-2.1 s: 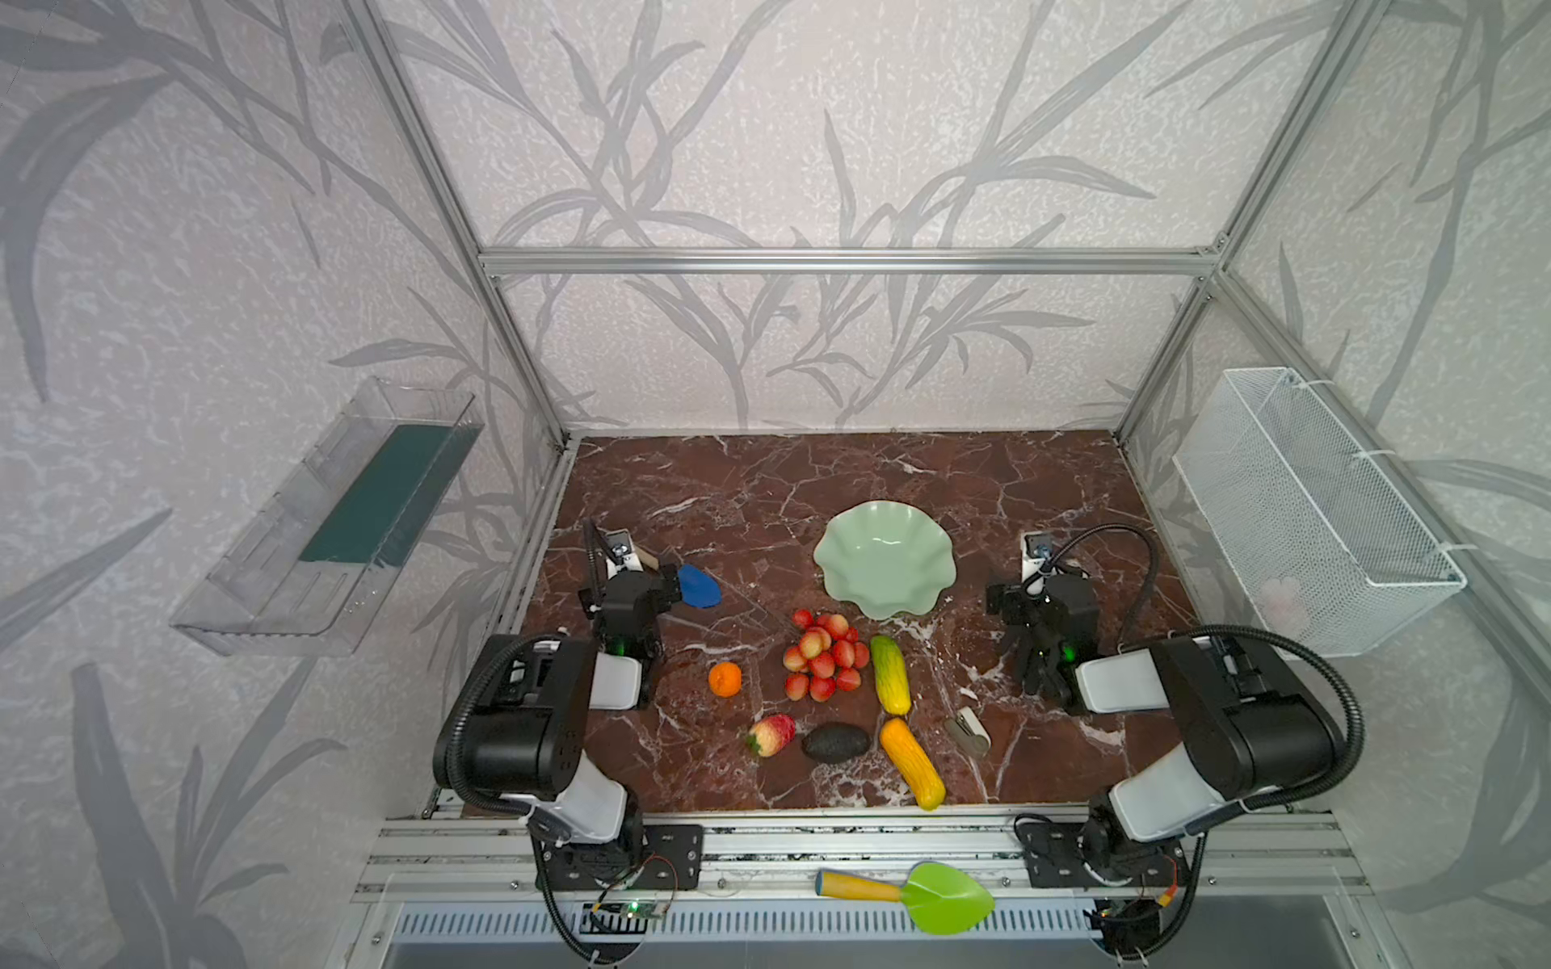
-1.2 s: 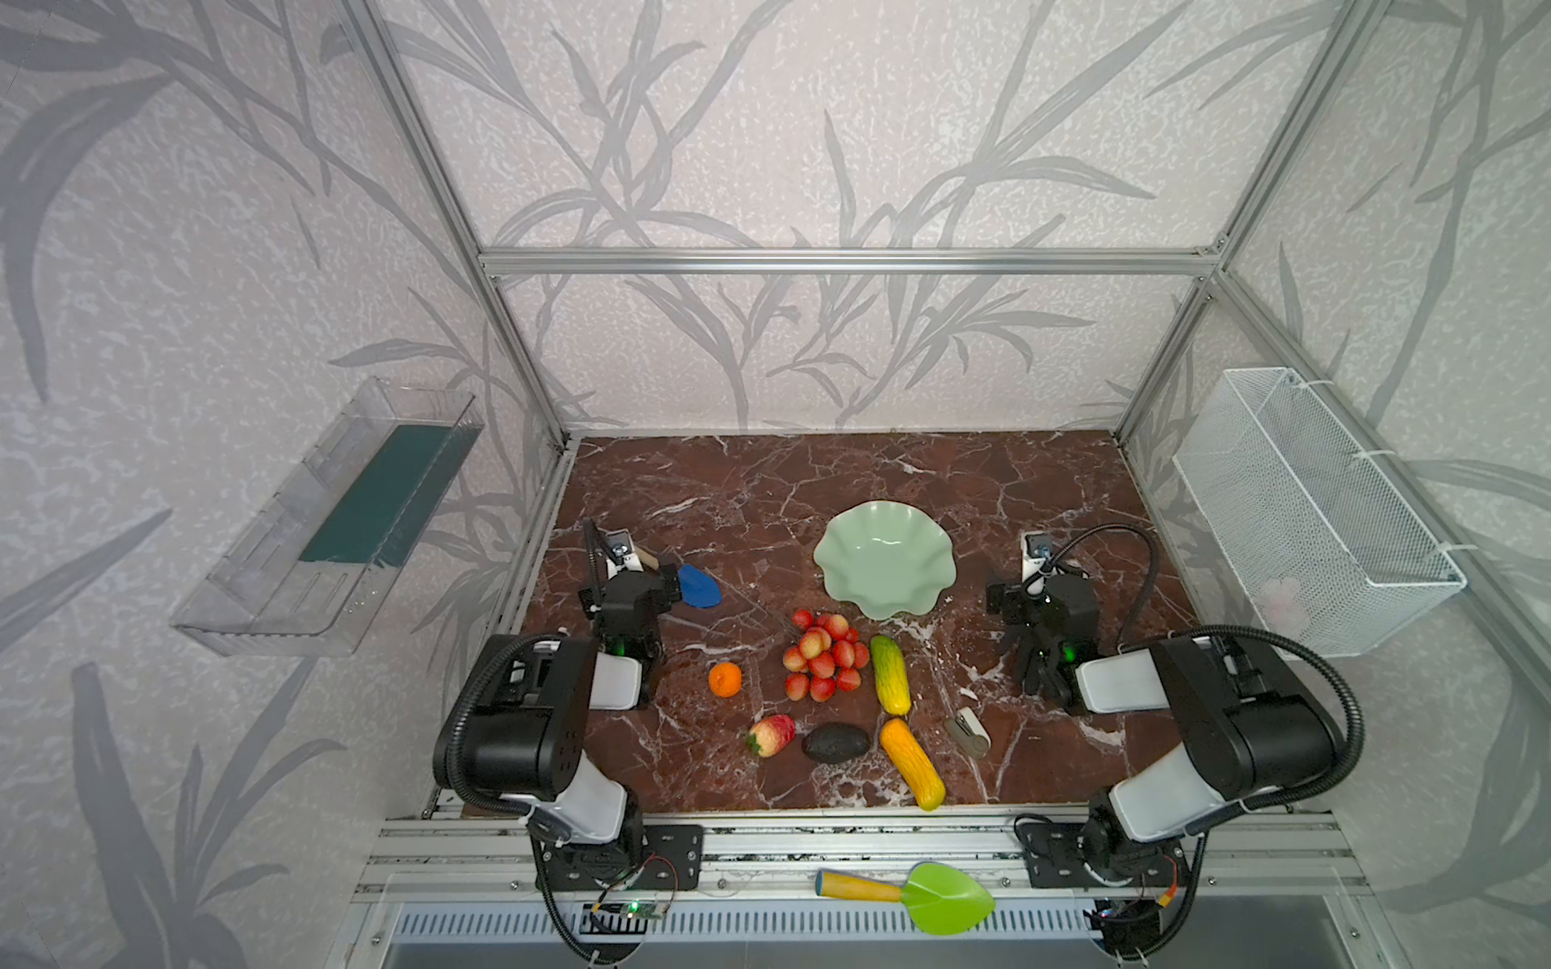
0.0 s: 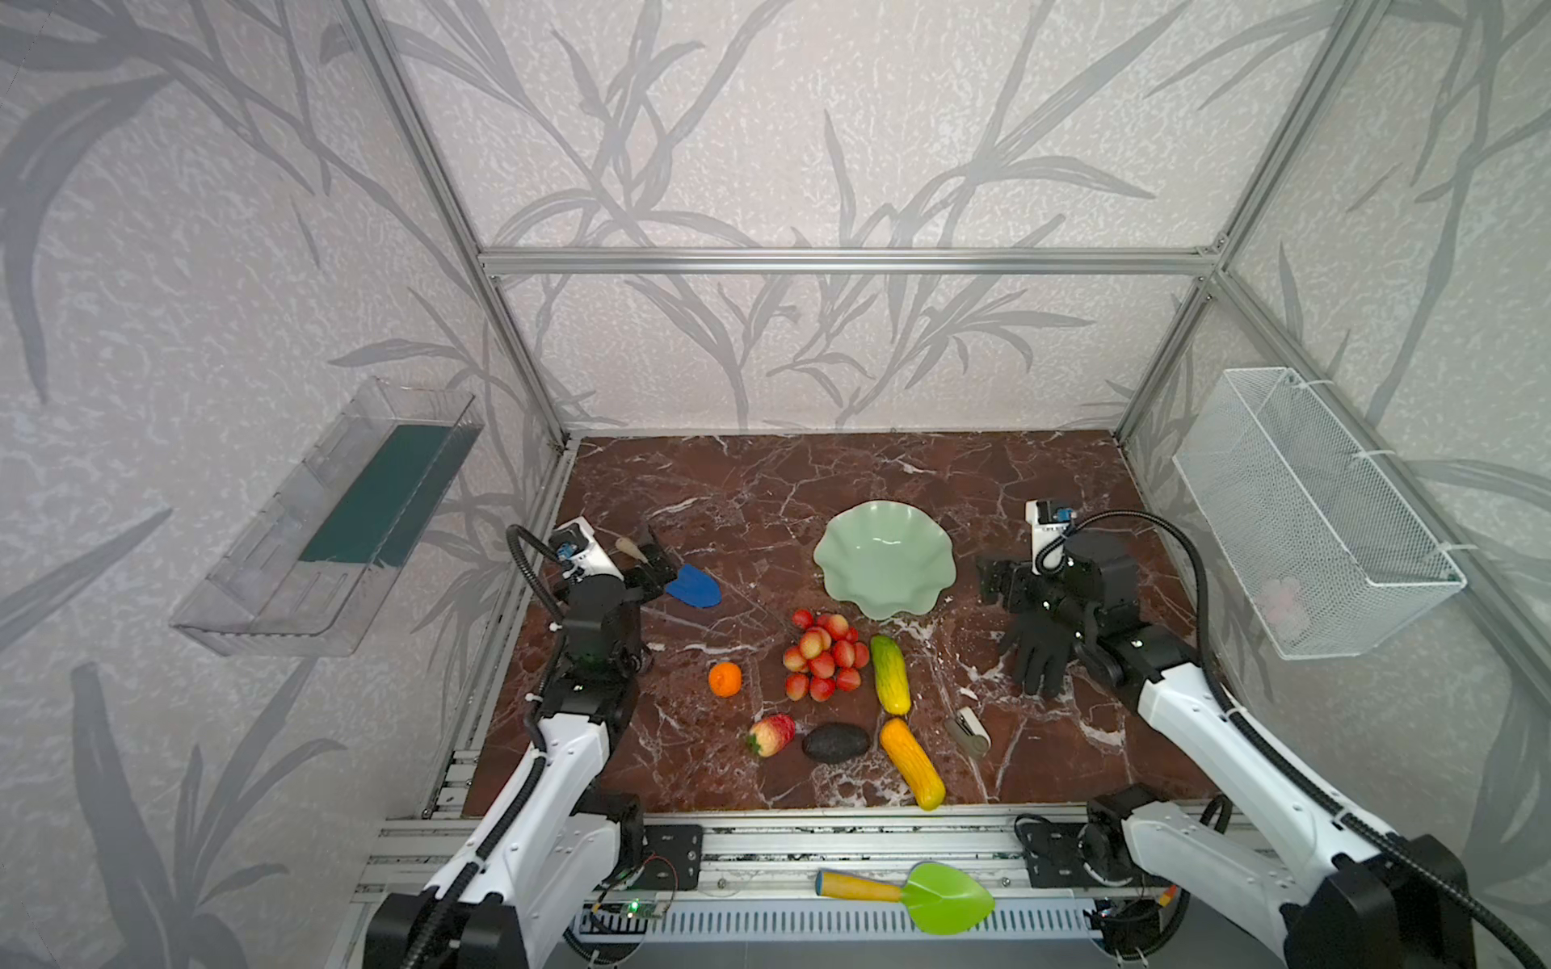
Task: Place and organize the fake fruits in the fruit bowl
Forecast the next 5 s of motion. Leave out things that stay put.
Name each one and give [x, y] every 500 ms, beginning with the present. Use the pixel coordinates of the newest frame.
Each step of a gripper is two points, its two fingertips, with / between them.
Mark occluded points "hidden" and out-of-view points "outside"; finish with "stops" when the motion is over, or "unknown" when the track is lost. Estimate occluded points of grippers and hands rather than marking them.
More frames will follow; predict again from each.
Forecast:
yellow-orange elongated squash: [911, 761] [911, 761] [911, 761] [911, 737] [905, 630] [894, 570] stops
small orange: [725, 678] [725, 678] [725, 678] [725, 678] [725, 678] [725, 678] [725, 678] hidden [834, 557] [860, 577] [865, 584]
robot's left gripper: [589, 552]/[646, 528] [598, 574]/[654, 548] [603, 584]/[658, 558] [613, 590]/[666, 565] [673, 616]/[720, 601] [704, 661]/[752, 651] [717, 671]/[751, 663] [749, 606]/[770, 602] [837, 546]/[856, 546] [853, 554]/[883, 554] [812, 501]/[856, 505]
robot's right gripper: [975, 556]/[1028, 552] [932, 649]/[978, 634] [891, 739]/[930, 715] [890, 744]/[905, 734] [892, 585]/[909, 580] [875, 553]/[890, 550] [871, 531]/[911, 524] [919, 564]/[964, 555] [935, 639]/[978, 630] [899, 678]/[940, 665] [867, 683]/[901, 672]

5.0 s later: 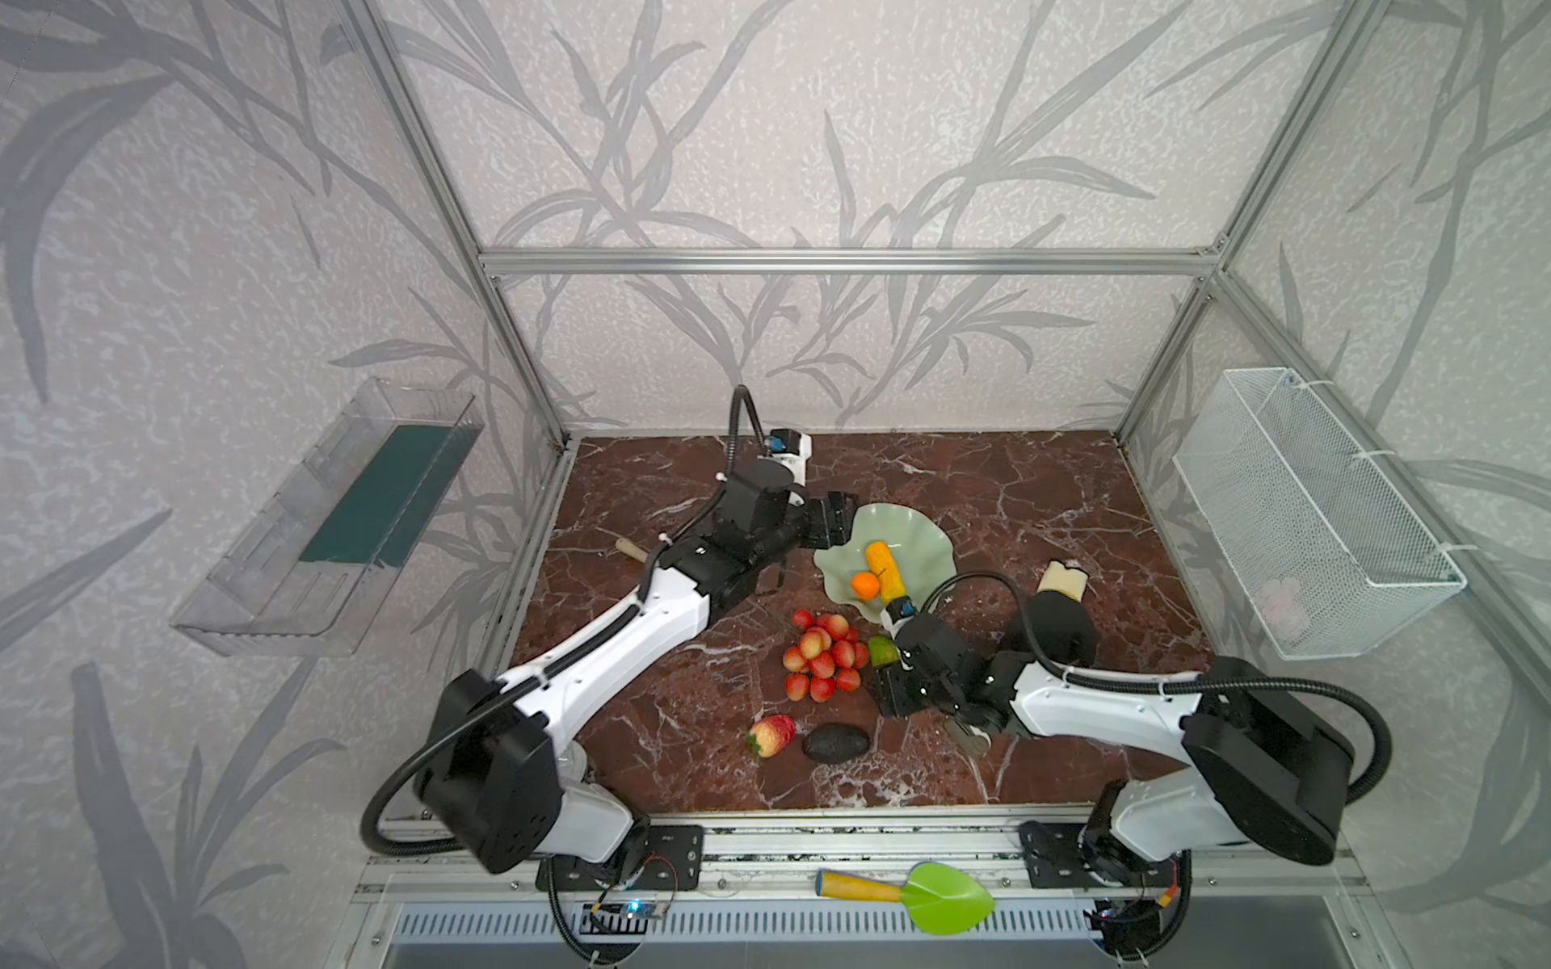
green-yellow elongated papaya: [889, 673] [906, 632] [916, 547] [904, 562] stops
red-yellow peach: [771, 734] [771, 734] [771, 734] [771, 734] [771, 729] [787, 672] [824, 567] [845, 549] stops
dark avocado: [836, 741] [836, 741] [836, 741] [836, 741] [836, 741] [836, 741] [836, 741] [836, 741] [836, 741] [836, 741] [852, 699]
robot's left gripper: [812, 501]/[856, 505] [710, 604]/[760, 606] [720, 659]/[764, 660] [735, 701]/[776, 702] [766, 720]/[788, 722] [775, 643]/[794, 648] [835, 549]/[854, 552] [854, 538]/[873, 540] [839, 519]/[878, 522] [722, 513]/[775, 513] [667, 604]/[717, 590]
robot's right gripper: [867, 683]/[901, 672] [893, 646]/[915, 638] [904, 555]/[926, 551] [889, 558]/[920, 553] [909, 513]/[954, 505] [909, 601]/[950, 586] [901, 664]/[939, 637] [891, 689]/[925, 654] [862, 722]/[889, 678] [821, 761]/[837, 712] [818, 742]/[825, 720]

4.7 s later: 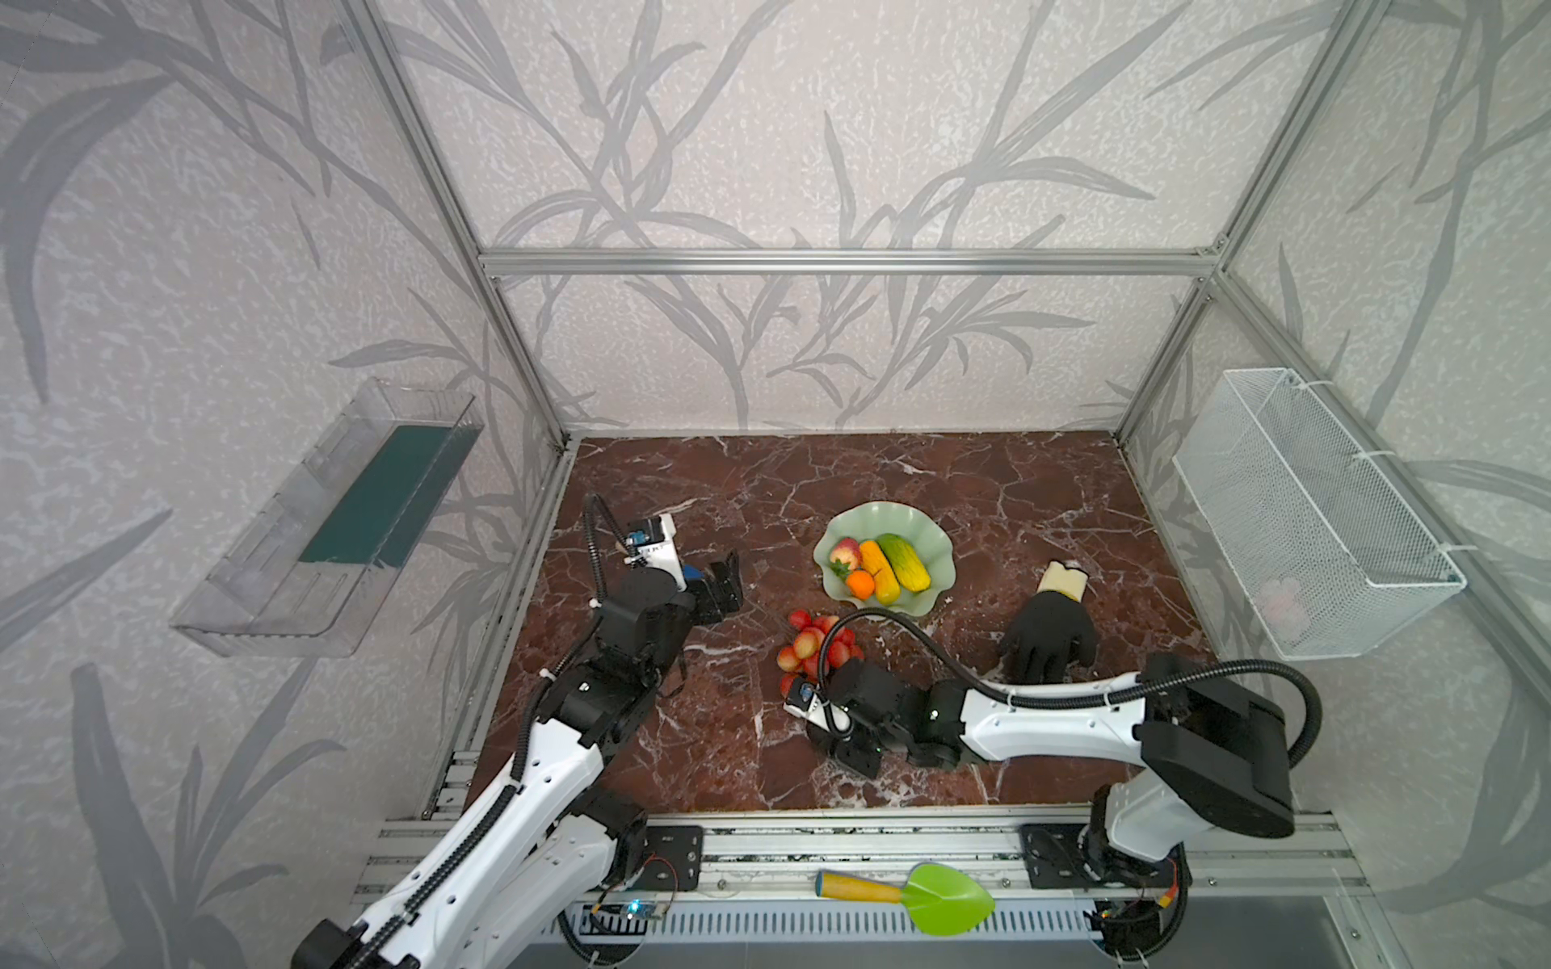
dark avocado: [836, 741] [866, 662] [899, 576] stops
bunch of red lychees: [822, 654] [822, 654] [822, 654] [822, 654] [822, 654] [818, 632] [843, 610] [870, 579] [877, 567] stops
robot's left gripper: [678, 561]/[732, 553] [679, 615]/[724, 601] [727, 621]/[758, 609] [762, 623]/[783, 611] [790, 607]/[794, 604] [794, 584]/[795, 583] [830, 558]/[831, 558] [880, 515]/[881, 515] [868, 512]/[881, 511] [784, 469]/[835, 478] [614, 589]/[676, 581]
robot's right gripper: [819, 752]/[828, 723] [830, 677]/[841, 657] [887, 553]/[904, 546] [879, 560]/[921, 544] [916, 541]/[970, 523] [928, 546]/[984, 529] [946, 551]/[1005, 534] [975, 559]/[1037, 545] [976, 563]/[1038, 551] [985, 557]/[1046, 550] [993, 584]/[1052, 577]

